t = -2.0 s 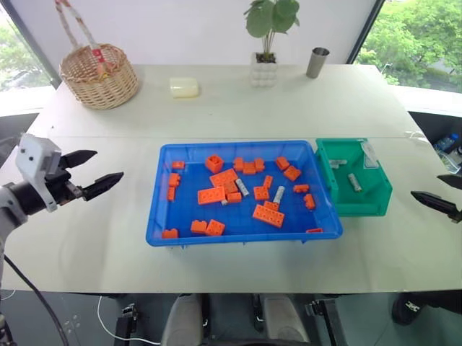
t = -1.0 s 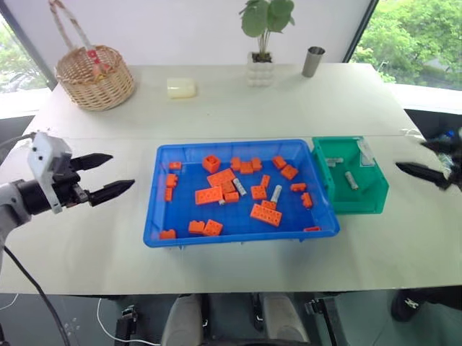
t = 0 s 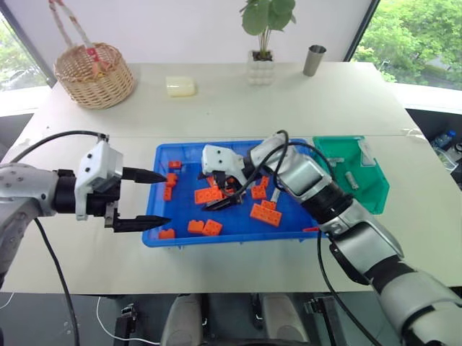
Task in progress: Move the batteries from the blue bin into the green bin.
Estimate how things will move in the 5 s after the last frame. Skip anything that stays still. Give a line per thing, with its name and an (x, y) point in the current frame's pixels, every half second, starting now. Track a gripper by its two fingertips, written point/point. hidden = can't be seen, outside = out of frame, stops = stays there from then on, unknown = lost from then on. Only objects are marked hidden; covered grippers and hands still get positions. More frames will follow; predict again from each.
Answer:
grey battery: hidden hidden hidden hidden hidden (206, 201) (205, 201) (204, 200) (264, 192) (341, 184) (345, 185)
long orange brick: (209, 195) (194, 198) (179, 201) (184, 217) stops
left gripper: (167, 180)/(172, 220) (172, 175)/(177, 216) (176, 170)/(182, 211) (179, 169)/(184, 209) (178, 167)/(183, 207) (177, 166)/(183, 205) (175, 168)/(180, 208) (173, 170)/(178, 210) (177, 167)/(182, 206) (181, 164)/(188, 202) (183, 162)/(191, 200)
right gripper: (198, 177)/(201, 208) (188, 183)/(191, 210) (177, 188)/(180, 212) (188, 186)/(189, 209) (200, 178)/(201, 201) (213, 171)/(214, 193) (208, 184)/(208, 200) (205, 195)/(204, 203) (269, 175)/(261, 185) (352, 152)/(336, 164) (264, 150)/(263, 174)

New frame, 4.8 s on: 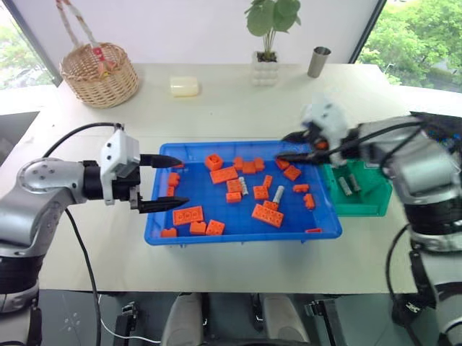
grey battery: (241, 185) (241, 185) (243, 186) (266, 169) (317, 182) (339, 201) hidden hidden hidden hidden hidden
grey battery: (277, 195) (277, 195) (277, 195) (277, 195) (277, 195) (277, 195) (277, 195) (277, 195) (277, 196) (290, 165) (322, 160)
long orange brick: (222, 175) (222, 175) (231, 171) (228, 173) (225, 177) stops
left gripper: (183, 162)/(189, 200) (185, 163)/(193, 201) (183, 162)/(192, 201) (185, 159)/(193, 198) (194, 157)/(201, 195) (198, 156)/(204, 194) (193, 155)/(201, 193) (188, 155)/(198, 193) (189, 151)/(199, 190) (191, 151)/(200, 188) (188, 150)/(198, 186)
right gripper: (281, 139)/(275, 157) (240, 167)/(244, 199) (241, 170)/(242, 199) (264, 154)/(262, 181) (330, 147)/(314, 173) (347, 150)/(331, 175) (309, 162)/(308, 189) (271, 174)/(284, 203) (273, 185)/(280, 202) (291, 162)/(289, 170) (332, 151)/(322, 165)

